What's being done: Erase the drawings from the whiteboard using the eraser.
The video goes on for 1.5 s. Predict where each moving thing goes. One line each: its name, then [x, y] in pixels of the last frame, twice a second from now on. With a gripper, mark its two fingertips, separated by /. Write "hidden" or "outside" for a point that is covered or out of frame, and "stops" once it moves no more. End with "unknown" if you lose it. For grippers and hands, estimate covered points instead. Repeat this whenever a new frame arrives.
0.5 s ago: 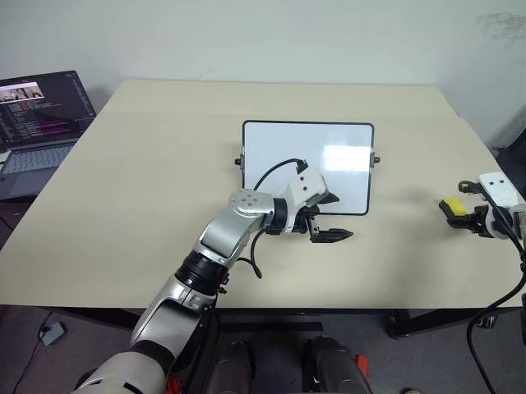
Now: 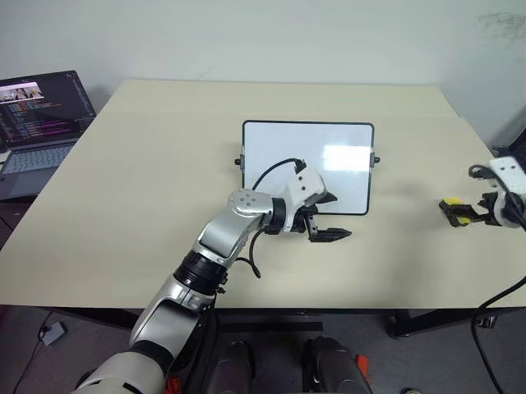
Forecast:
left gripper: [338, 199]/[352, 233] [299, 172]/[322, 199] [237, 181]/[272, 195] [182, 189]/[229, 190]
right gripper: [444, 208]/[470, 174] [407, 167]/[439, 161] [391, 182]/[423, 179] [378, 193]/[409, 192]

